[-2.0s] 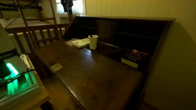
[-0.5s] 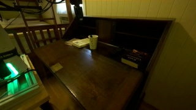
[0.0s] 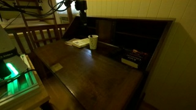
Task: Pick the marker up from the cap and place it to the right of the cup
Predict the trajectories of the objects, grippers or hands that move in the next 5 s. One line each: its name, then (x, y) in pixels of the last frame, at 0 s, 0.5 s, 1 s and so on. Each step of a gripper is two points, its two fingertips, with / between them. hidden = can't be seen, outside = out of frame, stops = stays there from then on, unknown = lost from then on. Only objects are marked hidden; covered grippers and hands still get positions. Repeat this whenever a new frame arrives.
gripper: (86, 29)/(84, 26) (89, 32)/(88, 28) (90, 35)/(90, 30) (91, 36)/(91, 33) (91, 38)/(91, 35) (91, 38)/(91, 36) (91, 38)/(91, 36) (92, 37)/(92, 34) (93, 37)/(93, 35) stops

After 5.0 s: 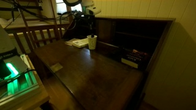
grey marker with black cap: (92, 41) (94, 38) (95, 31) (95, 27) (99, 25) (101, 27) (106, 32) (106, 40) (104, 45) (104, 49) (102, 50)
gripper: (93, 37)/(93, 36) (95, 34)/(95, 33) (96, 27)/(96, 26) (96, 22)/(96, 21) (100, 19)/(100, 17) (102, 20)/(101, 19) (107, 24)/(106, 23) (106, 34)/(105, 33) (104, 39)/(103, 38) (104, 41)/(102, 39) (105, 41)/(101, 37)

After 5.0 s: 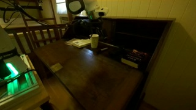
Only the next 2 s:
gripper: (105, 41)/(101, 37) (107, 37)/(101, 33) (100, 31)/(94, 27) (94, 22)/(88, 20) (92, 17)/(86, 15)

